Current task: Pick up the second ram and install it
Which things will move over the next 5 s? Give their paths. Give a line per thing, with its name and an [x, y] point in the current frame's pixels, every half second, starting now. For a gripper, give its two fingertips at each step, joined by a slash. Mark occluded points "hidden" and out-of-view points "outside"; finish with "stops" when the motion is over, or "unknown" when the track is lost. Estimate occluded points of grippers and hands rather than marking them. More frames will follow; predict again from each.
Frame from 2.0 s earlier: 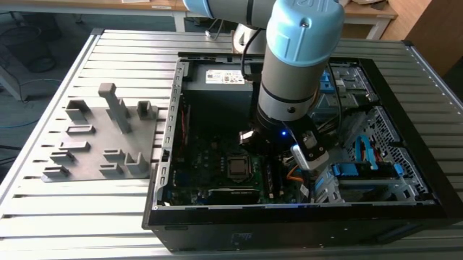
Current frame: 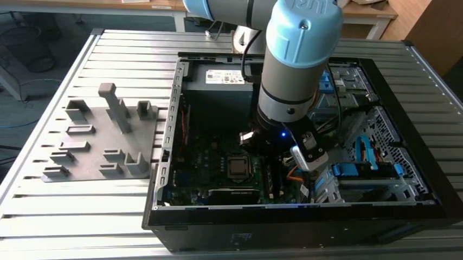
gripper: [268, 162]/[267, 162] [269, 162]/[267, 162] [269, 162]/[267, 162] [269, 162]/[267, 162] [270, 162]/[267, 162] [271, 162]/[266, 162] [273, 156]/[268, 156] [274, 149]/[270, 150] [274, 144]/[273, 144] stops

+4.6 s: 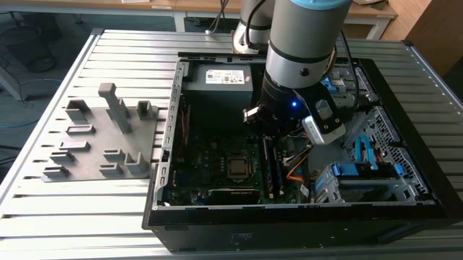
gripper: [274, 144]/[273, 144] [274, 144]/[273, 144] [273, 140]/[272, 140] [270, 134]/[270, 134] [268, 129]/[268, 129] [268, 132]/[267, 132] [267, 134]/[267, 134] stops

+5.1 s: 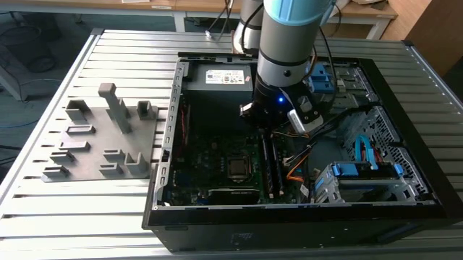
gripper: [266, 136]/[266, 136] [267, 137]/[267, 137] [268, 143]/[268, 143] [268, 149]/[268, 149] [269, 155]/[269, 155] [270, 162]/[269, 162] [270, 168]/[270, 168] [269, 170]/[269, 170] [269, 171]/[269, 171] [270, 170]/[270, 170] [271, 166]/[271, 166]

